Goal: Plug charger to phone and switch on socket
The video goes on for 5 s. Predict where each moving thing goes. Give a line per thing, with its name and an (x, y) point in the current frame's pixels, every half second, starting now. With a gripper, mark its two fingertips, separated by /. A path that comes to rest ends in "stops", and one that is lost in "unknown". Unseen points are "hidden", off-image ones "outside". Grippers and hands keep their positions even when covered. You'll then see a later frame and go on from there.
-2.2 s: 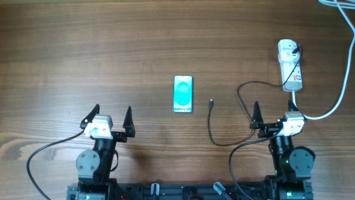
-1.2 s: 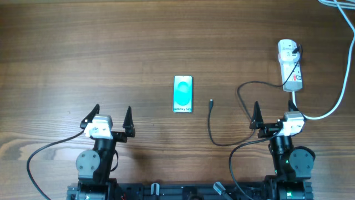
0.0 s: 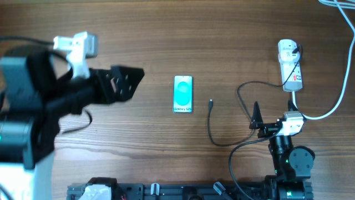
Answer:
blue-screen phone: (183, 94) (183, 94) (183, 94) (184, 94) (190, 93) (197, 92) (187, 55) (179, 48) stops
robot's left gripper: (115, 72)/(143, 71) (165, 83)/(193, 80) (173, 88)/(199, 87) (171, 93)/(195, 93) (176, 93)/(192, 93) (189, 91)/(206, 87) (180, 53)/(182, 33) (178, 54)/(179, 32) stops
robot's right gripper: (256, 102)/(287, 101) (256, 102)/(287, 101) (256, 102)/(287, 101) (256, 102)/(287, 101) (256, 102)/(287, 101) (256, 102)/(287, 101) (256, 102)/(287, 101) (256, 103)/(289, 99) (259, 106)/(279, 93) (253, 94)/(281, 94) (263, 101)/(297, 100)

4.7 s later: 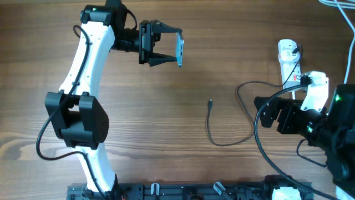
blue-screen phone: (180, 49) (182, 51) hidden hidden hidden (185, 54) (185, 53) (186, 51) (180, 48) (156, 61) (137, 72)
robot's left gripper: (178, 56)/(180, 33) (181, 57)/(183, 35) (186, 63)/(190, 42) (186, 62)/(191, 41) (185, 61)/(189, 40) (183, 65)/(189, 32) (185, 56)/(188, 41) (186, 50)/(187, 47) (185, 45)/(185, 45) (145, 66)/(145, 66) (136, 75)/(136, 75)
robot's right gripper: (257, 100)/(286, 102) (242, 97)/(275, 92) (169, 58)/(198, 57) (178, 57)/(193, 58) (184, 55)/(189, 55) (189, 50)/(190, 50) (189, 50)/(189, 52) (188, 49)/(188, 50) (216, 26)/(240, 54) (218, 87)/(242, 93) (207, 106)/(220, 109)

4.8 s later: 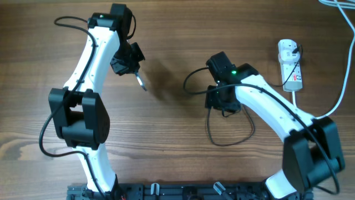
blue-screen phone: (136, 73) (137, 70) (138, 69) (139, 69) (162, 56) (178, 52) (188, 52) stops
black charging cable: (245, 107) (245, 107) (245, 107) (245, 107) (240, 106) (237, 103) (235, 101) stops
robot's left gripper: (136, 71)/(136, 71) (137, 74)/(137, 74) (137, 74)/(137, 74) (137, 74)/(137, 74) (167, 59)/(168, 59) (187, 50)/(188, 50) (190, 52)/(190, 52) stops
robot's right gripper: (209, 105)/(223, 108) (206, 108)/(215, 110) (209, 110)/(214, 111) (210, 110)/(212, 111) (199, 107)/(200, 107) (187, 105)/(188, 105) (192, 99)/(193, 99) (192, 97)/(192, 97) stops

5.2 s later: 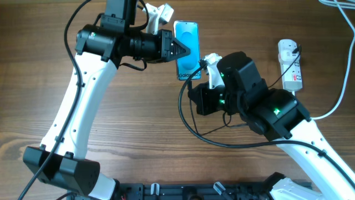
blue-screen phone: (187, 51) (183, 57) (182, 83) (191, 88) (196, 93) (189, 94) stops
black charging cable: (234, 99) (232, 101) (231, 109) (235, 111) stops
robot's left gripper: (188, 52)/(188, 52) (183, 57)/(183, 57) (182, 84)/(183, 84) (192, 88)/(192, 88) (196, 93)/(196, 93) (183, 94)/(192, 94) (159, 87)/(183, 82) (129, 56)/(159, 48) stops
robot's right gripper: (190, 93)/(190, 93) (186, 97)/(203, 93) (186, 108)/(214, 106) (183, 106)/(211, 106) (183, 106)/(211, 106) (189, 109)/(218, 109) (209, 97)/(239, 100) (311, 44)/(336, 63) (311, 59)/(332, 77) (301, 64)/(320, 81) (298, 62)/(317, 79)

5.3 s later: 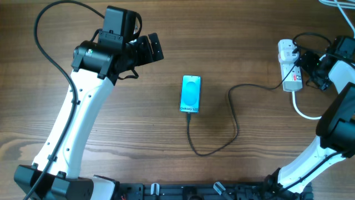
robot's right gripper: (298, 63)/(317, 79) (298, 63)/(316, 80) (294, 75)/(314, 92) (298, 74)/(325, 92) (279, 107)/(308, 120) (264, 107)/(295, 108) (248, 108)/(280, 96) (253, 103)/(282, 100) (254, 103)/(285, 100) stops

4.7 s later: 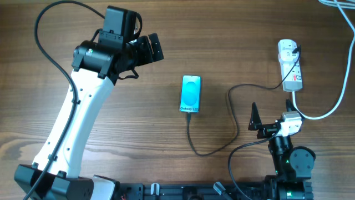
robot's left gripper: (129, 56)/(159, 48) (117, 79)/(145, 71) (99, 112)/(129, 112) (97, 111)/(127, 113) (93, 103)/(124, 105) (93, 102)/(124, 104) (90, 106)/(121, 107) stops

